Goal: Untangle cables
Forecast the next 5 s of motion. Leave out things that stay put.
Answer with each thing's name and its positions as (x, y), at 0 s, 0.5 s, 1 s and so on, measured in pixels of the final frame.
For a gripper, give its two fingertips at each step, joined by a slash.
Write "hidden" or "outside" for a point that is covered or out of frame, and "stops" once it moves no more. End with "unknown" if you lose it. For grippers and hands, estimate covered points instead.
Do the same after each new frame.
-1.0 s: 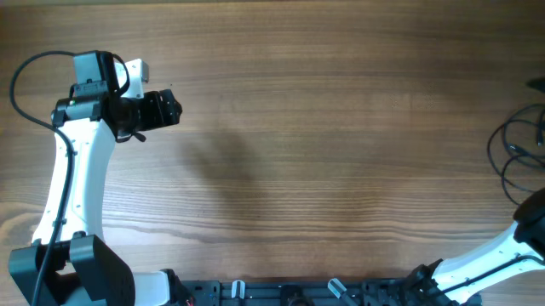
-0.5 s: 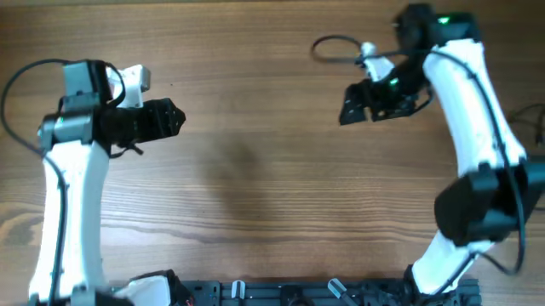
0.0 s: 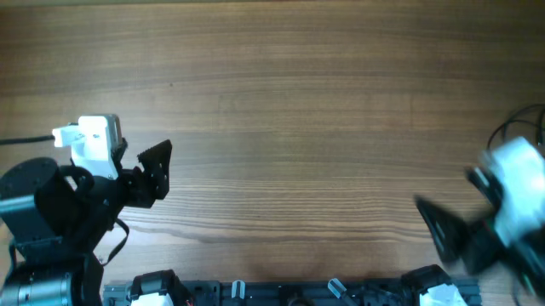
robot's left gripper: (129, 140)/(169, 142) (120, 146)/(165, 146) (120, 146)/(165, 146) (118, 140)/(164, 141) (120, 139)/(165, 139) (120, 140)/(165, 140) (120, 140)/(165, 140) (119, 128)/(171, 132) (123, 114)/(178, 125) stops
robot's right gripper: (416, 196)/(465, 172) outside outside (391, 160)/(445, 141) (375, 163)/(417, 155) (374, 164)/(409, 165) (385, 159)/(423, 155) (385, 159)/(423, 155) (385, 162)/(433, 152) (384, 163)/(431, 153) (388, 160)/(438, 151)

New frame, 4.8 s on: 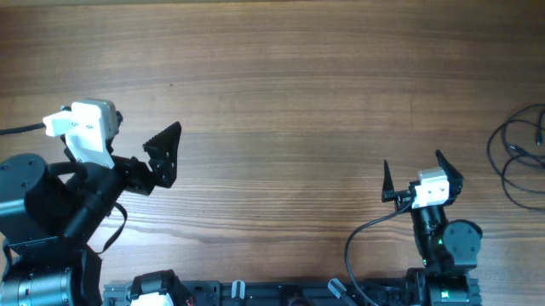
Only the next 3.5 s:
robot's left gripper: (124, 114)/(178, 125) (138, 126)/(188, 136) (176, 165)/(213, 172) (189, 139)/(227, 165) (136, 163)/(179, 156) (144, 162)/(190, 163) stops

